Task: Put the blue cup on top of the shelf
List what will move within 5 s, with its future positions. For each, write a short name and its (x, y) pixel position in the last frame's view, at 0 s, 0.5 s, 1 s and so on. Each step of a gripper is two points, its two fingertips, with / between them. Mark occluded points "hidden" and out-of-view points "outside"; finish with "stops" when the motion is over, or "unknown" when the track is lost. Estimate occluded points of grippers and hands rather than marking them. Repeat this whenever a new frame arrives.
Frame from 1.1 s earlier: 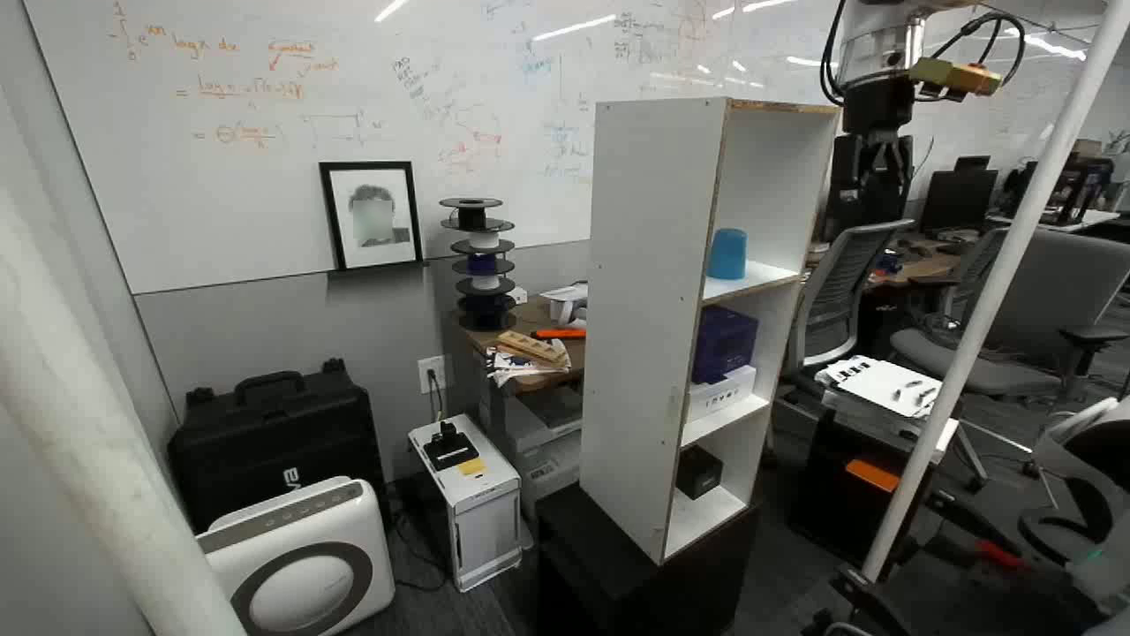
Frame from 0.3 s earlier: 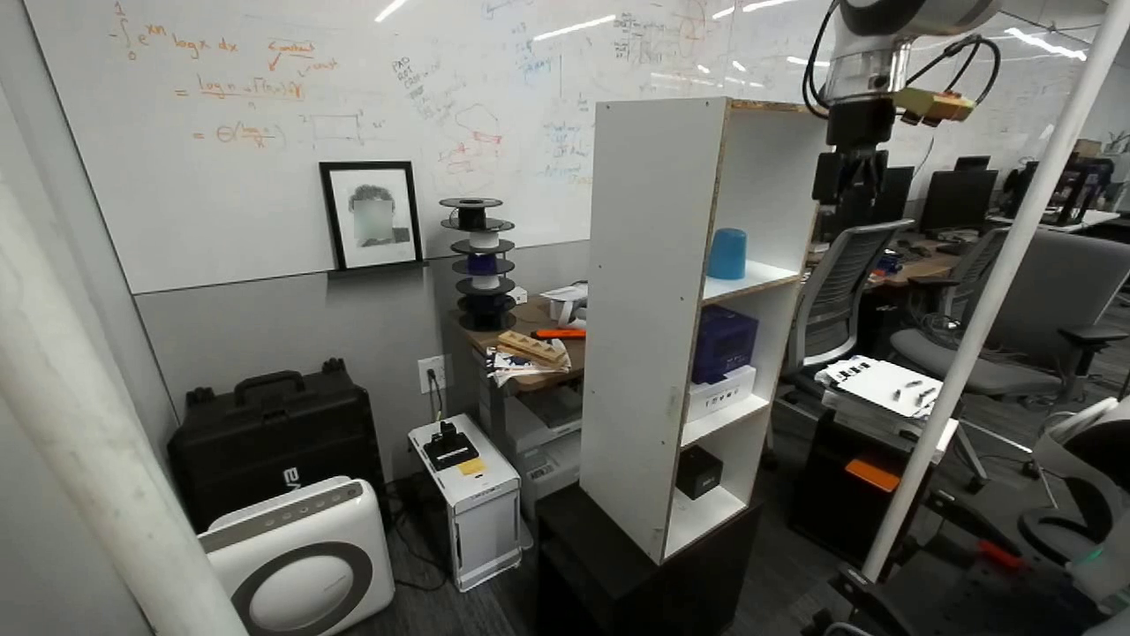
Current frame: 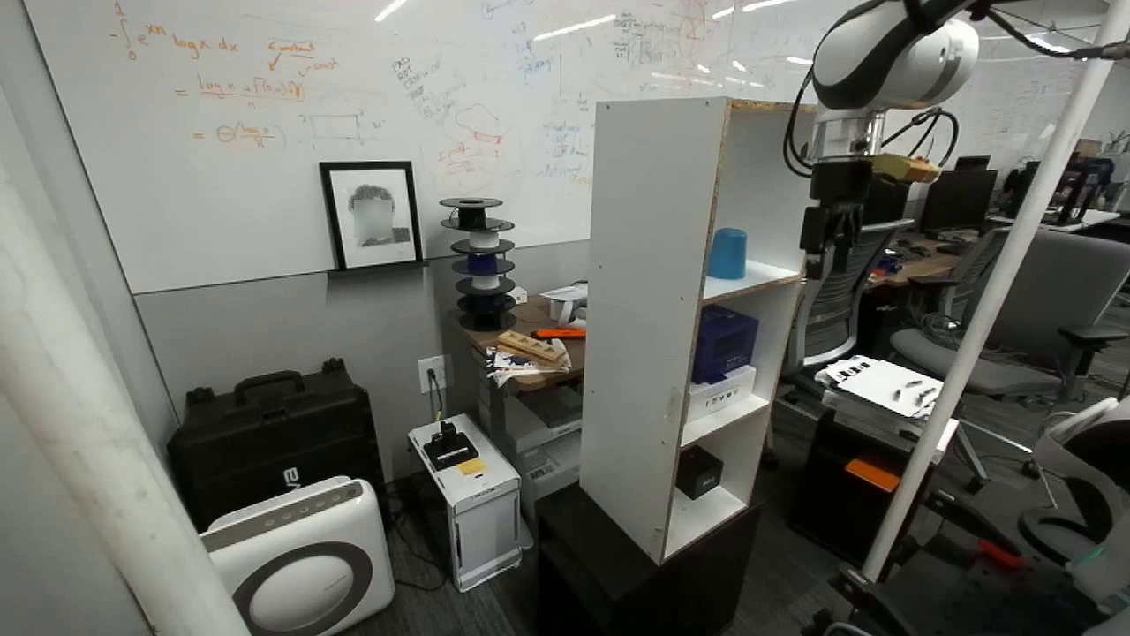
blue plastic cup: (727, 254) (727, 254) (724, 254) (719, 254) (714, 254) hidden (704, 258) (748, 268) (815, 235) (860, 135) (853, 67)
gripper: (840, 273)/(817, 281) (822, 273)/(800, 284) (783, 263)/(759, 272) (764, 262)/(739, 270) (729, 267)/(705, 276) (700, 271)/(682, 280) (707, 273)/(688, 282) (757, 287)/(736, 293) (828, 268)/(804, 273) (887, 147)/(856, 150) (862, 92)/(830, 88)

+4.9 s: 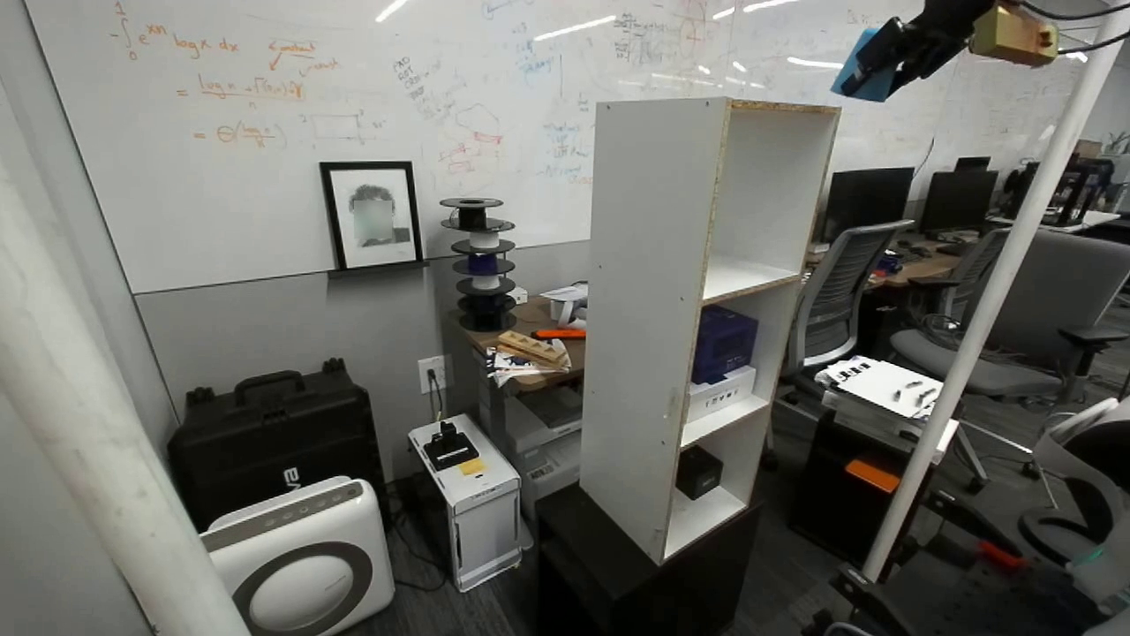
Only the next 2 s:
blue plastic cup: (865, 65) (820, 71) (776, 77) (765, 78) (765, 78)
gripper: (878, 96)/(846, 95) (818, 82)/(788, 74) (789, 100)/(757, 89) (795, 101)/(762, 88) (831, 120)/(802, 102)

